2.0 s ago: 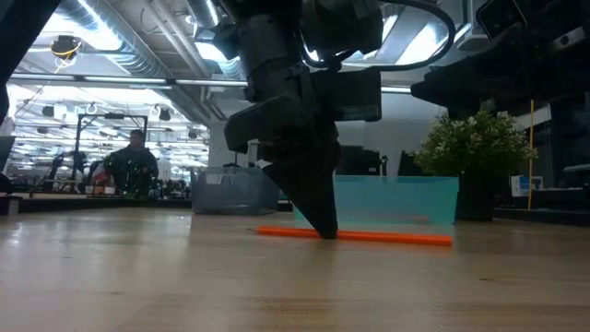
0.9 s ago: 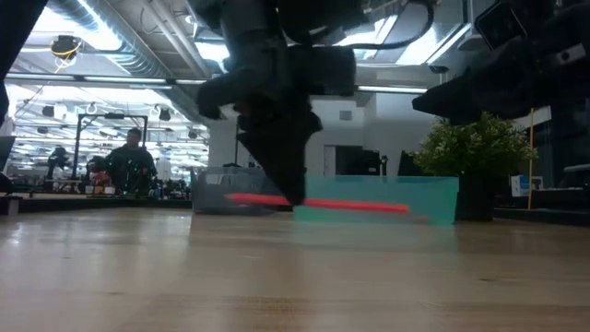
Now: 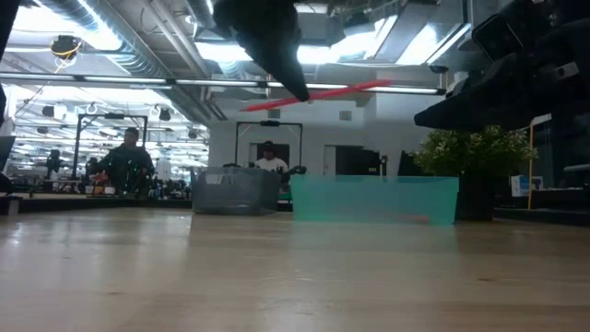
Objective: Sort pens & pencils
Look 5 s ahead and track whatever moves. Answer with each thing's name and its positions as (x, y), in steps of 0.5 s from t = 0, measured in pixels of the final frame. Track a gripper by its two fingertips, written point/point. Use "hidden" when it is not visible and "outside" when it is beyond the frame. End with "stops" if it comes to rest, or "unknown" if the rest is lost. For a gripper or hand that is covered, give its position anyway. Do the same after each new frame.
orange pencil: (315, 96) (337, 84) (338, 80) (339, 79) (339, 82) (341, 93) (347, 108) (348, 123) (357, 140) (361, 159) (373, 213)
robot's left gripper: (303, 102)/(303, 102) (327, 86)/(327, 86) (334, 81)/(334, 82) (334, 81)/(334, 81) (334, 81)/(334, 81) (333, 83)/(333, 83) (286, 62)/(286, 62) (259, 68)/(258, 68) (244, 84)/(244, 85) (243, 81)/(243, 81) (247, 66)/(246, 66)
robot's right gripper: (427, 116)/(415, 122) (418, 74)/(407, 82) (398, 48)/(389, 57) (392, 51)/(383, 60) (388, 58)/(385, 61) (386, 70)/(385, 71) (379, 91)/(379, 91) (372, 106)/(373, 107) (377, 122)/(378, 122) (380, 139)/(380, 139) (376, 148)/(379, 152)

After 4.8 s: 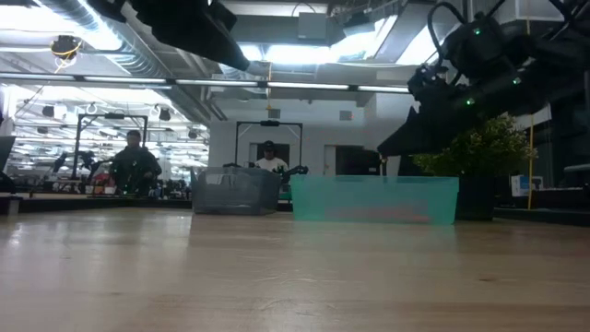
robot's left gripper: (247, 67)/(246, 66) (249, 61)/(248, 61) outside outside outside (61, 22)/(48, 18) (59, 64)/(46, 61) (96, 32)/(86, 28) (160, 51)/(157, 48) stops
robot's right gripper: (378, 150)/(380, 153) (373, 133)/(376, 138) (395, 80)/(391, 91) (452, 7)/(437, 26) outside outside/(478, 3) (481, 43)/(460, 61) (476, 53)/(456, 70) (476, 65)/(456, 79) (457, 74)/(441, 87) (459, 75)/(443, 90)

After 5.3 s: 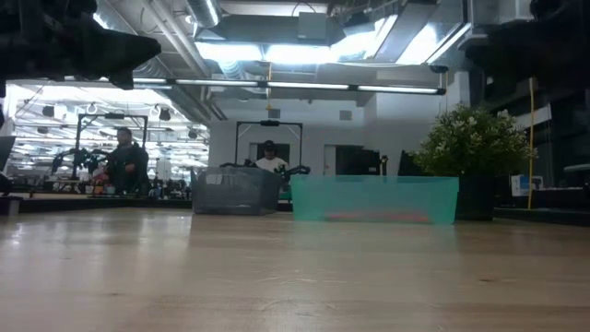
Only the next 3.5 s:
robot's right gripper: (488, 36)/(466, 52) (511, 22)/(484, 41) (508, 53)/(483, 67) (513, 47)/(487, 61) stops

